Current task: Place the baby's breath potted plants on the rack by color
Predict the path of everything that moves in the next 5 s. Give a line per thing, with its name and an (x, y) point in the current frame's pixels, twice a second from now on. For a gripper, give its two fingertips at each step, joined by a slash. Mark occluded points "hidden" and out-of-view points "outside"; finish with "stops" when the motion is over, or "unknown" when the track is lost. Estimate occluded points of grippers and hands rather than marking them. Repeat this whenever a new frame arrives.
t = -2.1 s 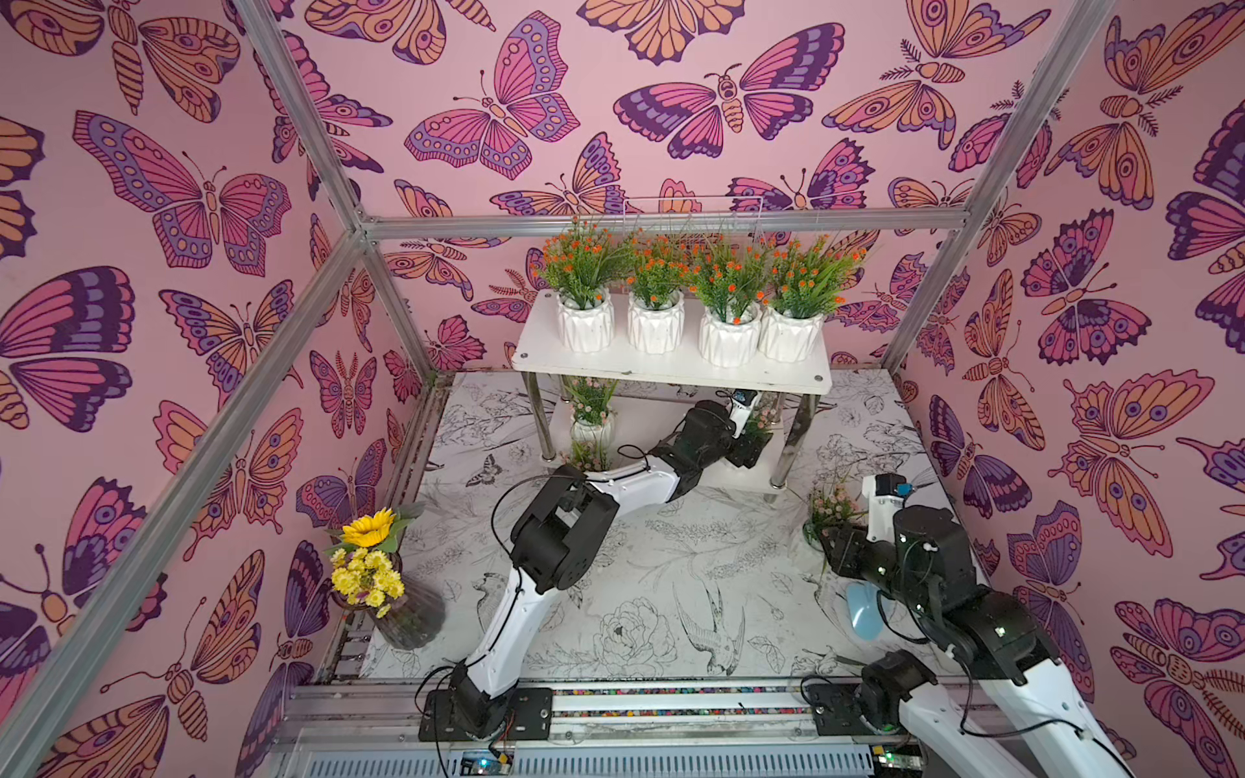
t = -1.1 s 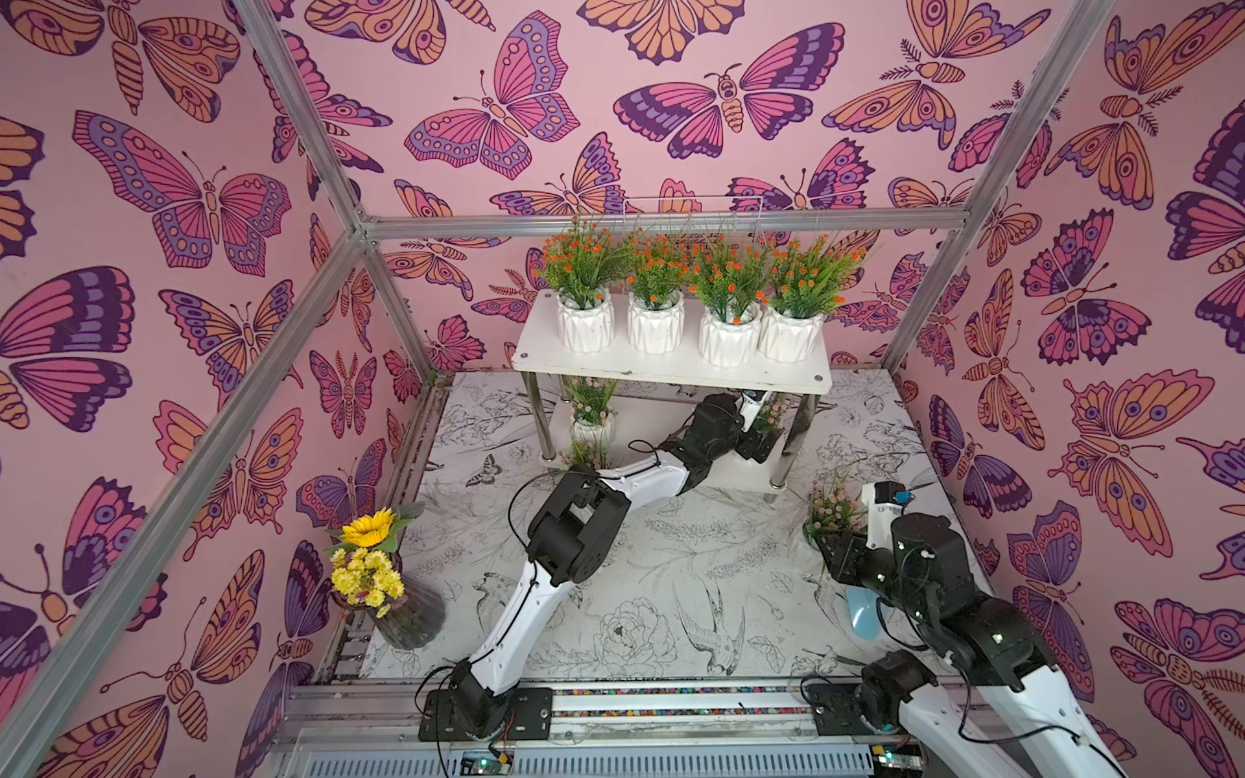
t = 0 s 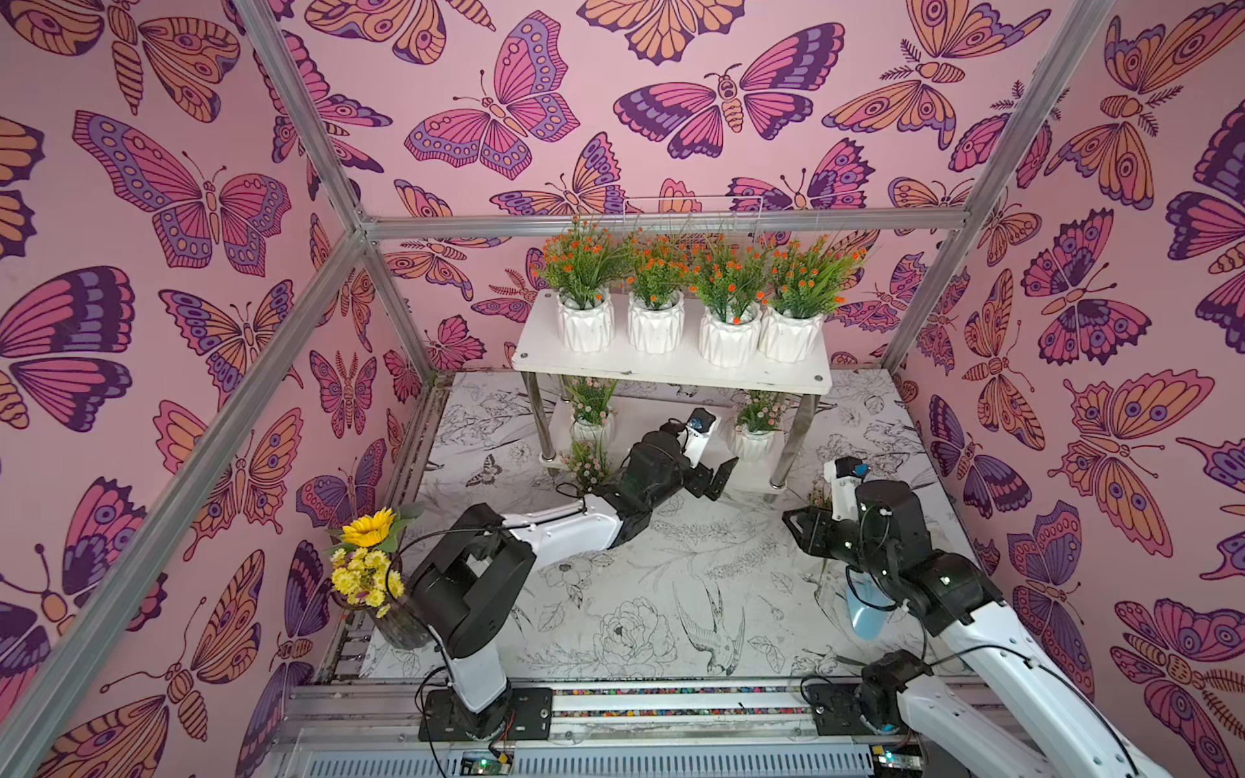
pink baby's breath in white pot: (591, 482) (591, 482) (591, 482) (591, 482) (591, 482) (591, 482) (591, 482) (590, 482) (603, 486) (630, 494) (654, 498)
left gripper: (694, 440)/(737, 457) (652, 464)/(698, 474) (603, 492)/(649, 497) (566, 517)/(612, 517) (548, 522)/(595, 522) (544, 525)/(593, 525) (543, 527)/(591, 527) (542, 529)/(591, 529) (545, 529)/(593, 529) (564, 529)/(612, 532) (599, 531)/(643, 541)
right gripper: (790, 533)/(784, 513) (743, 518)/(739, 498) (692, 504)/(691, 484) (643, 495)/(645, 475) (614, 493)/(618, 471) (601, 497)/(607, 473) (593, 500)/(599, 475) (588, 500)/(594, 477) (602, 505)/(607, 482) (631, 512)/(634, 489) (657, 515)/(658, 491)

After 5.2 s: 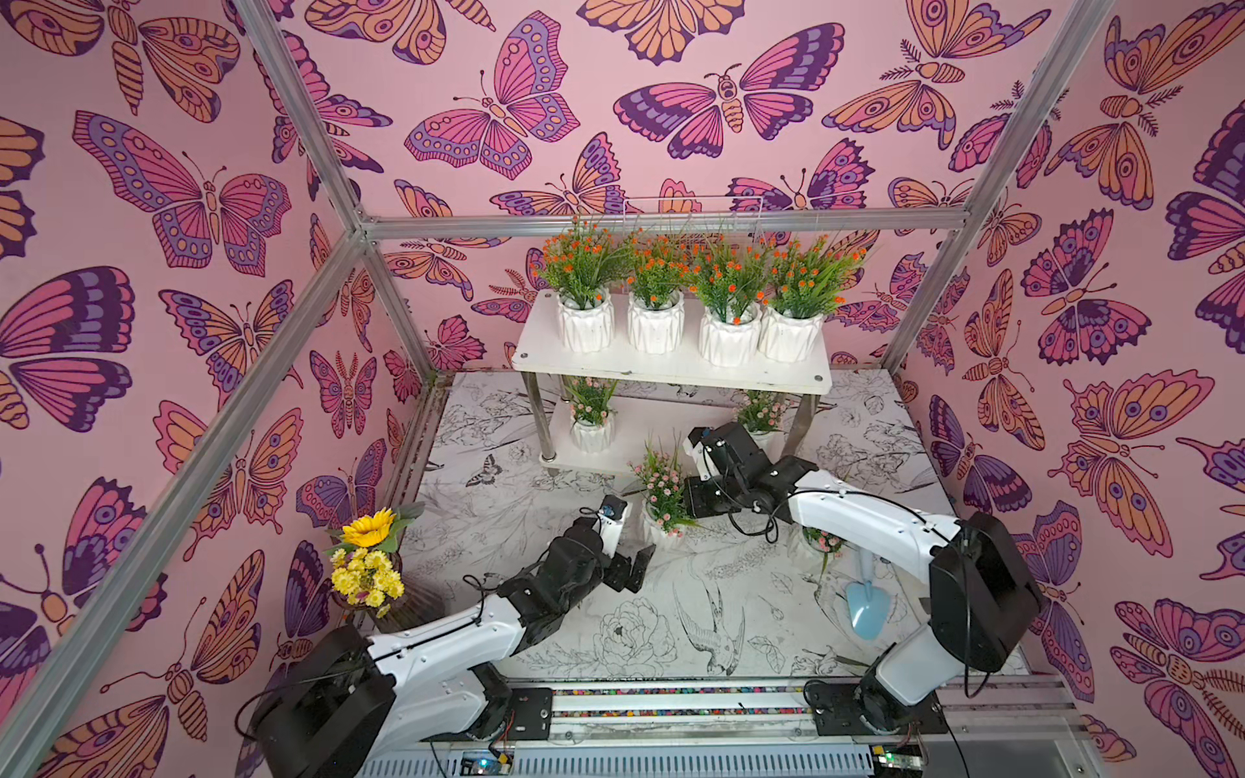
pink baby's breath in white pot: (663, 500) (667, 501) (670, 503) (671, 505) (671, 506) (671, 507) (670, 506) (671, 493) (680, 460) (692, 434) (702, 425)
left gripper: (613, 531)/(656, 545) (635, 526)/(675, 543) (650, 522)/(688, 541) (655, 518)/(692, 536) (656, 517)/(693, 535) (657, 519)/(694, 536) (656, 519)/(692, 537) (657, 509)/(693, 522) (666, 474)/(704, 485) (677, 444)/(714, 451) (687, 429)/(724, 435)
right gripper: (667, 515)/(667, 492) (672, 518)/(672, 495) (677, 520)/(677, 497) (680, 523)/(680, 499) (681, 523)/(681, 500) (683, 527)/(683, 500) (690, 523)/(690, 494) (738, 515)/(733, 492) (781, 529)/(774, 506) (795, 544)/(788, 522) (798, 548)/(791, 527)

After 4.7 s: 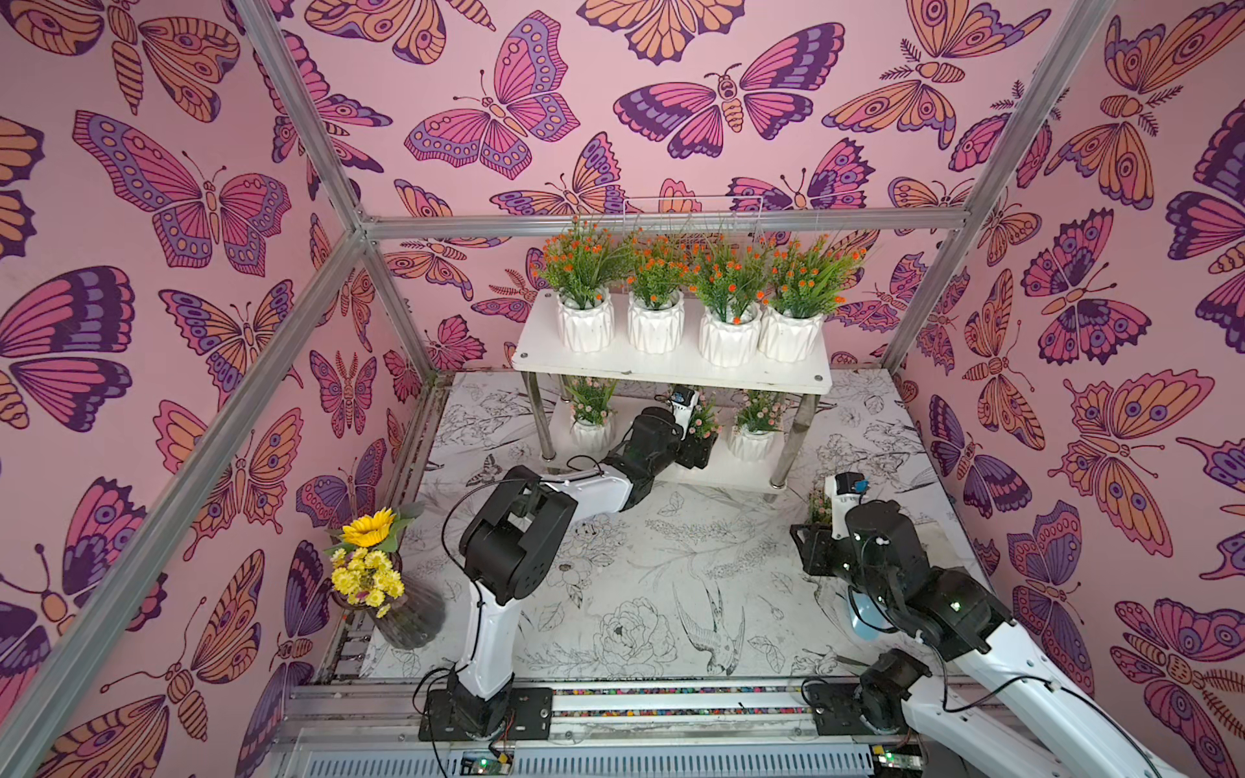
left gripper: (681, 434)/(718, 440) (691, 426)/(728, 432) (693, 424)/(731, 430) (681, 429)/(725, 435) (669, 434)/(714, 442) (661, 456)/(705, 466) (657, 476)/(702, 486) stops
right gripper: (798, 548)/(790, 527) (798, 548)/(792, 527) (802, 547)/(794, 525) (816, 547)/(810, 525) (847, 533)/(848, 510) (868, 537)/(868, 519) (854, 555)/(857, 539) (846, 556)/(864, 540) (843, 552)/(869, 534) (841, 548)/(870, 528) (835, 546)/(861, 522)

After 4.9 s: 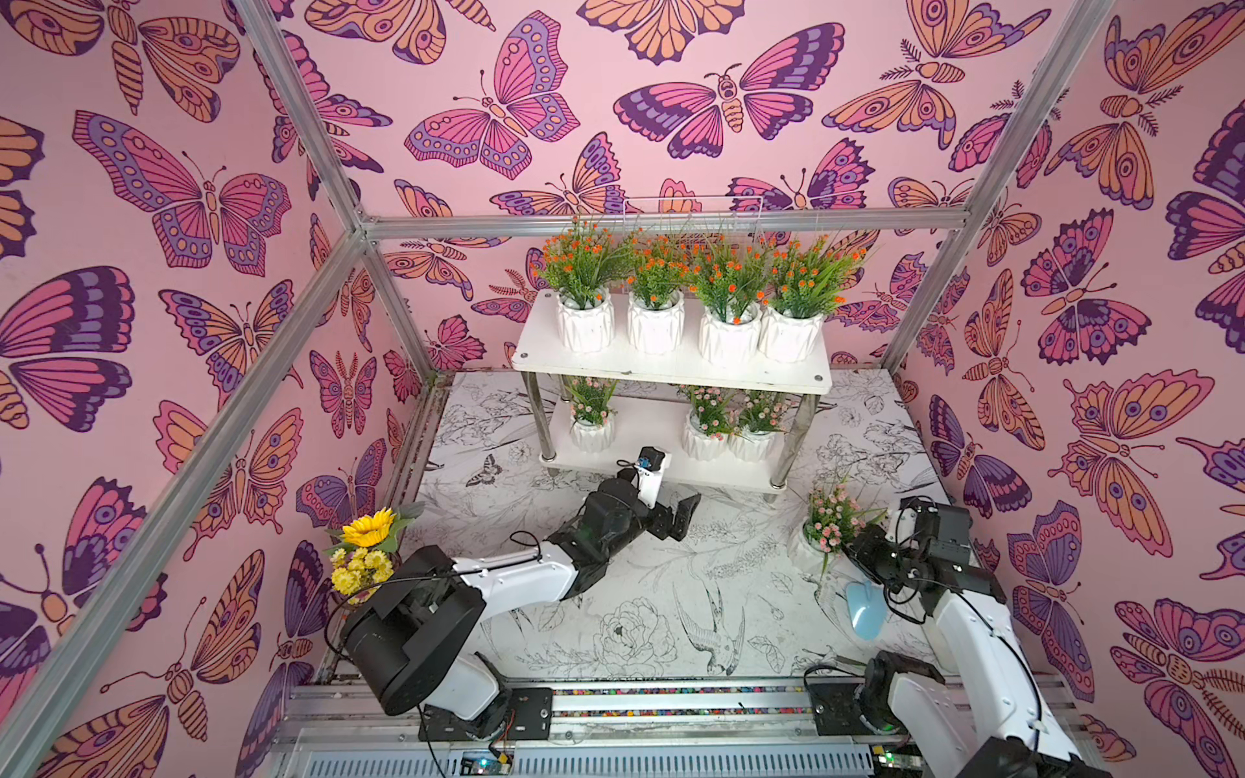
pink baby's breath in white pot: (825, 525) (825, 525) (822, 525) (817, 526) (800, 528) (772, 525) (728, 515) (704, 513) (696, 515) stops
left gripper: (657, 482)/(700, 494) (657, 482)/(702, 494) (657, 482)/(702, 494) (657, 485)/(701, 497) (654, 498)/(696, 512) (658, 512)/(698, 529) (673, 527)/(711, 550) (680, 531)/(715, 556) (681, 529)/(713, 552) stops
right gripper: (837, 547)/(864, 523) (827, 545)/(852, 519) (821, 543)/(842, 518) (814, 543)/(833, 517) (801, 543)/(816, 517) (777, 539)/(787, 514) (735, 531)/(740, 505) (714, 530)/(717, 504) (709, 533)/(711, 507) (714, 532)/(714, 502) (728, 524)/(726, 498)

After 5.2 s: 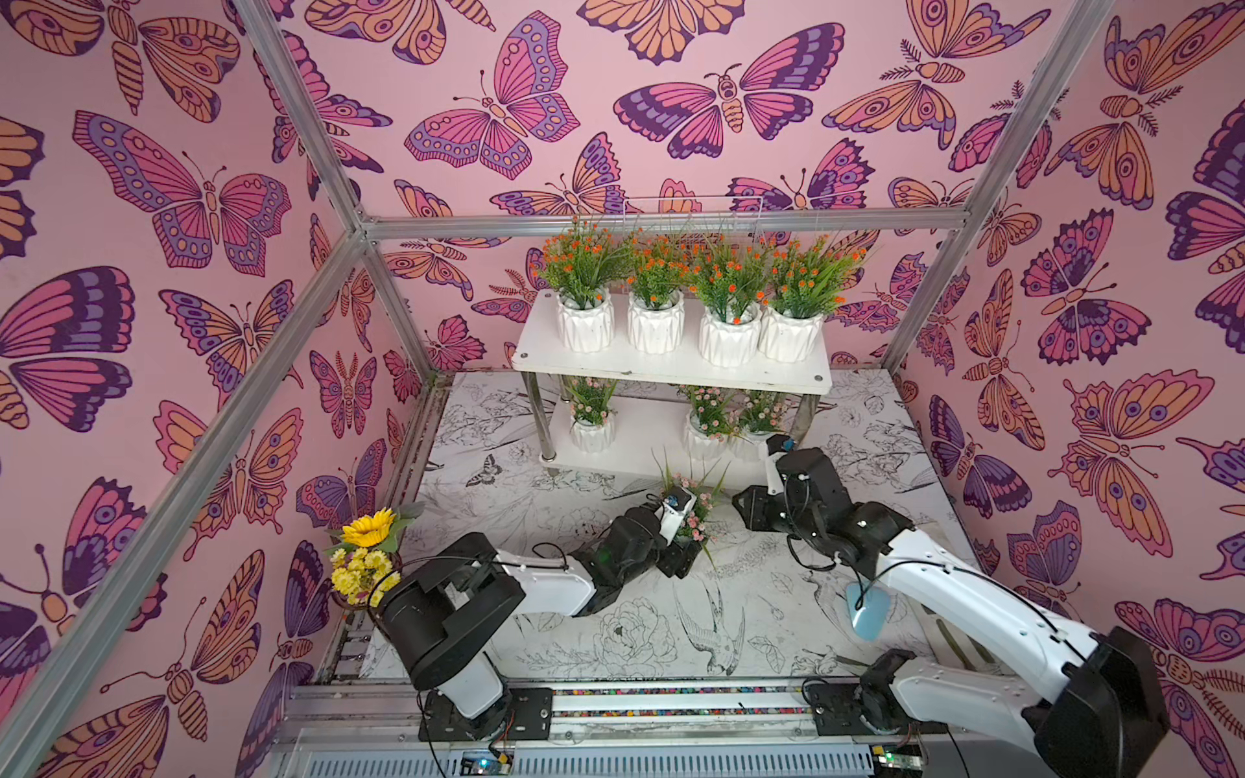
pink baby's breath in white pot: (687, 513) (683, 503) (676, 487) (664, 465) (652, 443) (644, 429) (645, 423) stops
left gripper: (671, 529)/(702, 548) (668, 519)/(701, 535) (661, 505)/(696, 517) (648, 482)/(685, 491) (636, 460)/(673, 466) (626, 442)/(663, 446) (627, 431)/(664, 435) (635, 423)/(672, 427) (637, 418)/(676, 422) (631, 421)/(675, 425) (617, 436)/(662, 440)
right gripper: (737, 519)/(733, 496) (762, 527)/(757, 504) (778, 533)/(772, 511) (783, 537)/(778, 516) (788, 541)/(782, 520) stops

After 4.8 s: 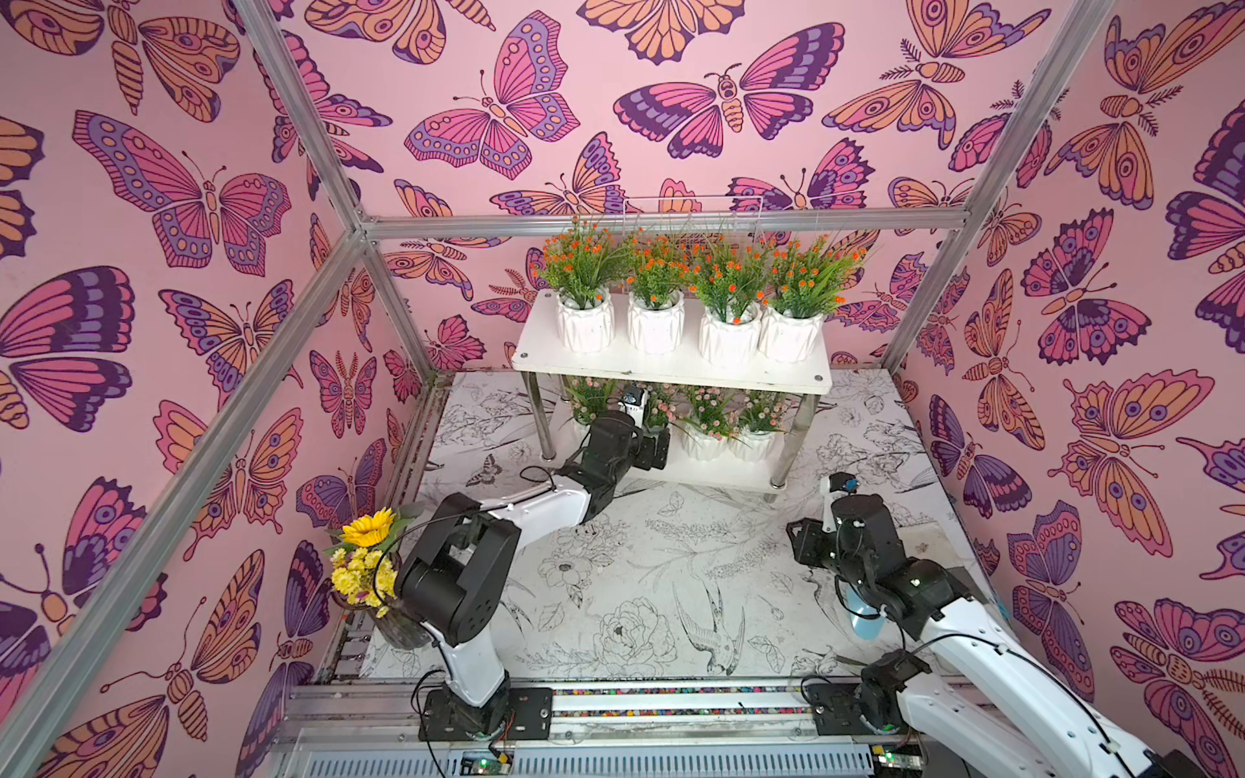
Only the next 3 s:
left gripper: (624, 426)/(669, 430) (603, 457)/(648, 459) (535, 463)/(580, 459) (491, 467)/(533, 462) (472, 484)/(513, 480) (488, 480)/(533, 478) (490, 477)/(535, 475)
right gripper: (792, 547)/(786, 525) (802, 535)/(798, 513) (805, 515)/(803, 494) (833, 505)/(843, 479) (841, 508)/(854, 478) (820, 505)/(827, 476) (802, 500)/(803, 467)

